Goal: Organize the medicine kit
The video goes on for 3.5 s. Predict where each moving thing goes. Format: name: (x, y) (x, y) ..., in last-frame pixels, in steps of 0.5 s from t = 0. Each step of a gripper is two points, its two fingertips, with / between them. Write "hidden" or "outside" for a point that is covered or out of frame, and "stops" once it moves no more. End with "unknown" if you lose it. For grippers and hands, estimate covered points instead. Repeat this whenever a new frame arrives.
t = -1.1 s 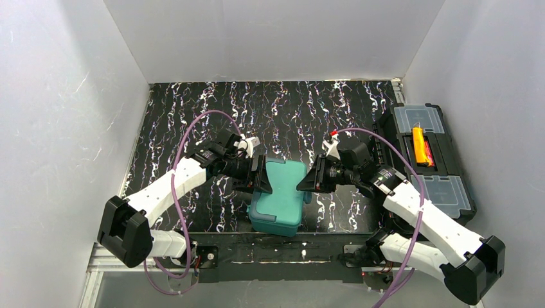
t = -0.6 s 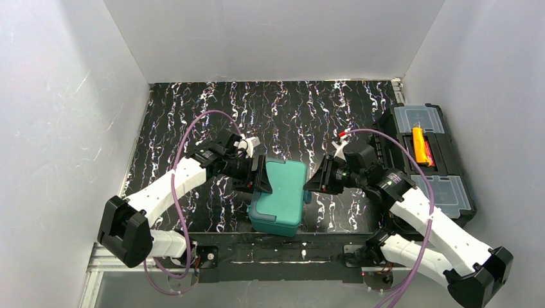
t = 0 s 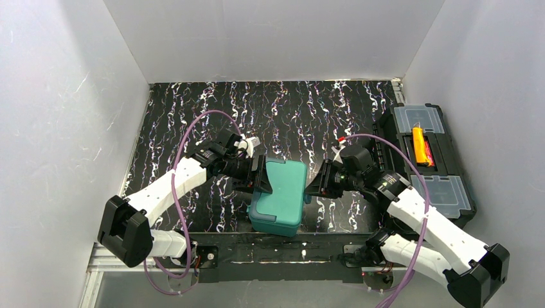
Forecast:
robot's left gripper: (257, 191)/(271, 192) (257, 191)/(271, 192) (257, 191)/(271, 192) (257, 191)/(271, 192) (256, 190)/(272, 191) (240, 170)/(263, 176) (217, 161)/(243, 166) (206, 176)/(231, 180)
robot's right gripper: (305, 190)/(309, 192) (306, 190)/(310, 192) (305, 192)/(308, 193) (304, 192)/(306, 193) (304, 190)/(308, 193) (313, 176)/(331, 179) (332, 171)/(357, 167) (340, 177)/(364, 173)

